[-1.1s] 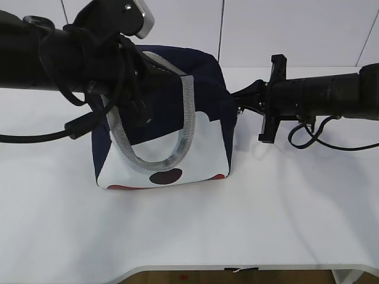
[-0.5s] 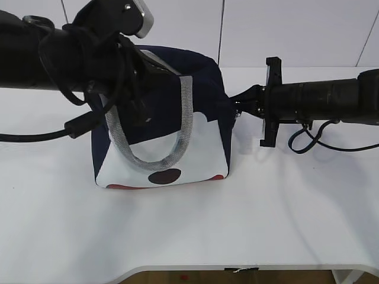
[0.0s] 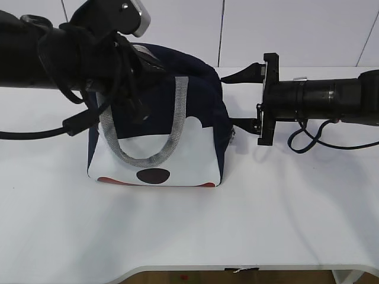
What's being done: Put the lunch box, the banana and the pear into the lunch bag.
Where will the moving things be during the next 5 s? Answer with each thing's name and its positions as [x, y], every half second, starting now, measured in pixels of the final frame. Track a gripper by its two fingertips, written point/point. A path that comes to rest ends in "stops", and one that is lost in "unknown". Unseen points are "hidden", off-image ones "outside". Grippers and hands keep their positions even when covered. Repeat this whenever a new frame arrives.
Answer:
robot's left gripper: [168, 74]/[168, 74] [168, 74]/[168, 74] [168, 74]/[168, 74] [171, 77]/[171, 77] [169, 72]/[180, 94] [163, 60]/[175, 91] [148, 25]/[159, 64] [139, 67]/[128, 105] [31, 67]/[46, 101] outside/[7, 98] outside
robot's right gripper: [224, 84]/[221, 118] [232, 70]/[233, 103] [252, 111]/[265, 116] [262, 81]/[266, 65] [258, 74]/[260, 53] [262, 64]/[263, 41] [264, 49]/[266, 25] [261, 21]/outside outside outside outside

